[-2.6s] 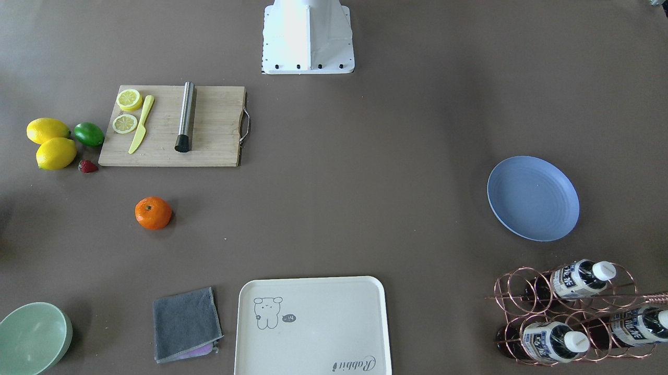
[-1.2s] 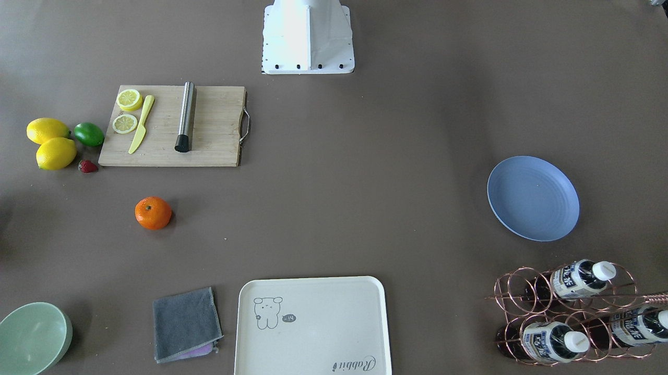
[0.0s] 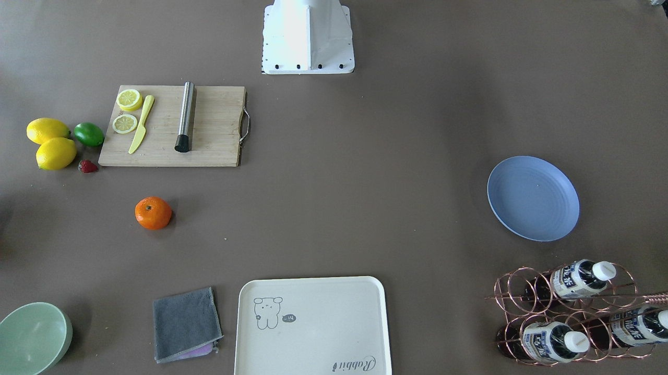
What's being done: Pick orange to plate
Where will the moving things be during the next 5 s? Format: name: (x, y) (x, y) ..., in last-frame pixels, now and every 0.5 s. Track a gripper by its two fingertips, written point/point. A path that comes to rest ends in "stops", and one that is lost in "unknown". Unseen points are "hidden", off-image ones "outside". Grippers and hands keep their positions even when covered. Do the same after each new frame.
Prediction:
blue plate: (533, 198) (533, 198) (533, 198) (533, 198) (533, 198) (532, 196) (531, 194) (529, 192) (489, 190) (442, 188) (395, 186)
robot's left gripper: outside outside outside/(641, 163) (623, 185)/(589, 179) (592, 192)/(561, 186) (573, 194)/(546, 188) (572, 194)/(562, 193) (573, 195)/(570, 195) (560, 201)/(558, 201) (496, 191)/(495, 190) (424, 181)/(423, 181)
robot's right gripper: outside outside outside outside outside outside outside outside outside (28, 187)/outside (88, 200)/(43, 199)

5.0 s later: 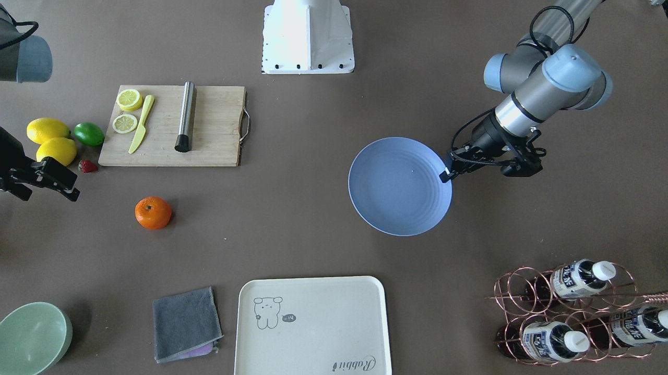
blue plate: (400, 186) (350, 178) (305, 170) (305, 176) (305, 182) stops
orange: (153, 213) (153, 213) (153, 213) (153, 213) (153, 213) (153, 213) (151, 213) (151, 209) (163, 202) (197, 193) (231, 185)
robot's left gripper: (430, 181)/(429, 181) (368, 168)/(367, 169) (338, 162)/(337, 162) (340, 168)/(339, 168) (352, 174)/(344, 175) (379, 176)/(350, 178) (384, 177)/(353, 180) (385, 177)/(354, 180) (397, 183)/(364, 184) (482, 194)/(444, 189) (609, 184)/(565, 172)
robot's right gripper: (84, 199)/(39, 199) (118, 205)/(75, 205) (140, 208)/(99, 208) (155, 206)/(115, 205) (159, 206)/(119, 205) (166, 214)/(127, 213) (168, 223)/(131, 223) (169, 221)/(140, 221) (177, 211)/(148, 213) (217, 204)/(187, 205) (264, 189)/(235, 189)

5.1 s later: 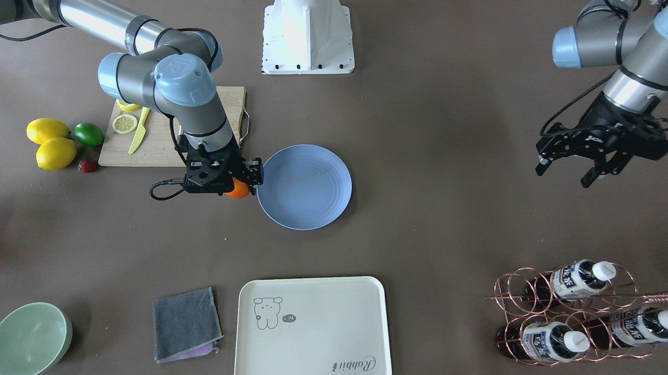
orange: (237, 183) (269, 178) (300, 175) (307, 183) stops
robot's left gripper: (627, 181)/(582, 169) outside/(639, 155) outside/(649, 155) outside/(649, 156) outside/(649, 156) outside/(649, 156) outside/(649, 156) outside/(657, 148) outside outside outside
robot's right gripper: (272, 186)/(243, 186) (305, 180)/(277, 180) (318, 187)/(290, 187) (321, 194)/(294, 194) (325, 192)/(291, 192) (326, 183)/(287, 183) (289, 158)/(247, 158) (159, 172)/(110, 176) outside outside outside

